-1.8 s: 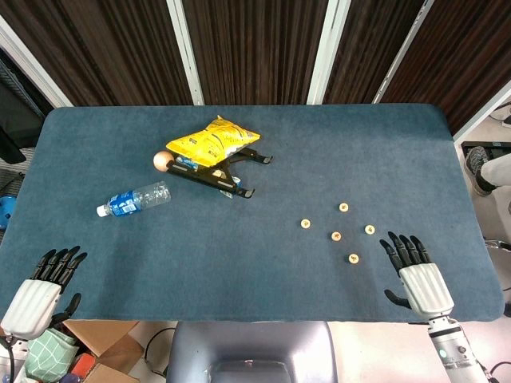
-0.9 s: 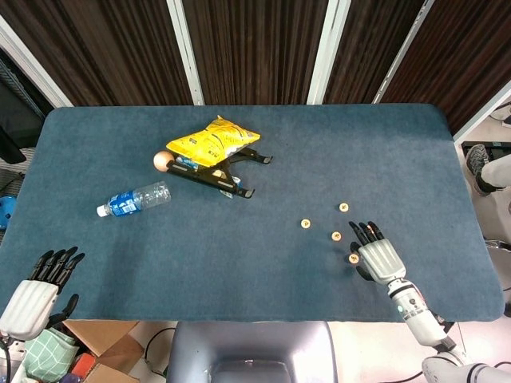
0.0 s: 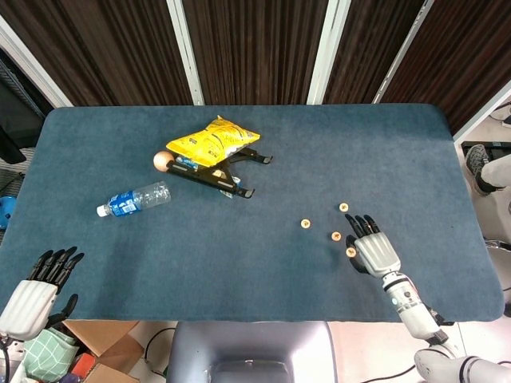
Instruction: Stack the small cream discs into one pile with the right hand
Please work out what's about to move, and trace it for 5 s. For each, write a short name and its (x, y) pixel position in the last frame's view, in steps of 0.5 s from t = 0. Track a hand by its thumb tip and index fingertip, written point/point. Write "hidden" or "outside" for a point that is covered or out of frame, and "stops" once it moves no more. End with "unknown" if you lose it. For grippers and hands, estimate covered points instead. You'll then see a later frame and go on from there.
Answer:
cream wooden disc: (350, 252) (336, 235) stops
cream wooden disc: (370, 229) hidden hidden hidden hidden hidden (370, 229) (370, 230) (349, 228) (339, 231) (339, 233)
right robot hand: (351, 259)/(349, 244) (336, 242)/(335, 227) (338, 242)/(336, 227) (338, 241)/(336, 227) (339, 240)/(336, 224) (355, 238)/(351, 220) (370, 235)/(367, 221) (370, 235)/(368, 223) (348, 234)/(346, 221) (337, 237)/(335, 223) (338, 239)/(335, 225)

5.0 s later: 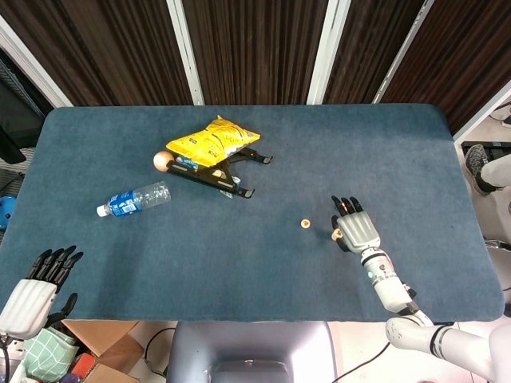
cream wooden disc: (305, 223) (305, 223) (305, 223) (305, 223) (305, 223) (306, 224) (311, 225) (339, 232) stops
right robot hand: (338, 239)/(335, 225) (338, 239)/(335, 225) (320, 235)/(317, 219) (306, 231)/(304, 214) (306, 230)/(303, 216) (305, 230)/(304, 216) (310, 231)/(309, 218) (338, 238)/(336, 224) (339, 236)/(337, 223) (339, 237)/(336, 223) (343, 236)/(338, 218)

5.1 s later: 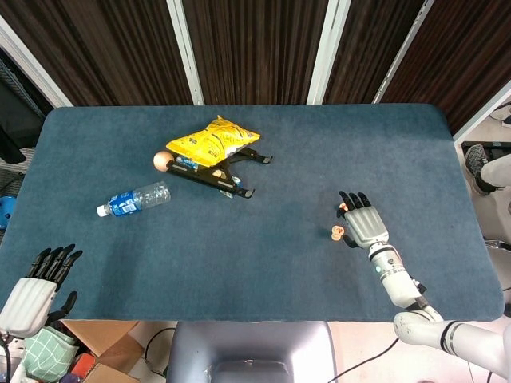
right robot hand: (344, 236)/(339, 216) (343, 242)/(336, 221) (343, 247)/(335, 226) (343, 247)/(335, 227) (335, 242)/(328, 222) (338, 241)/(332, 222) (339, 238)/(333, 218) (348, 230)/(343, 208) (351, 221)/(347, 197) (342, 214)/(340, 193) (342, 213)/(341, 198)

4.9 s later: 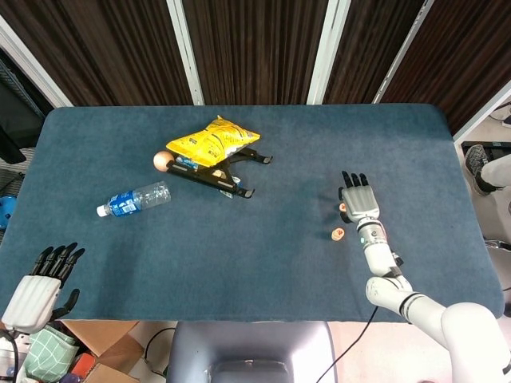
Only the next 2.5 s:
cream wooden disc: (343, 207) (344, 207) (340, 209) (338, 219) (344, 231) (340, 231)
right robot hand: (342, 213)/(341, 198) (342, 213)/(341, 199) (339, 214)/(338, 202) (337, 225)/(335, 212) (343, 237)/(340, 224) (339, 238)/(336, 224)

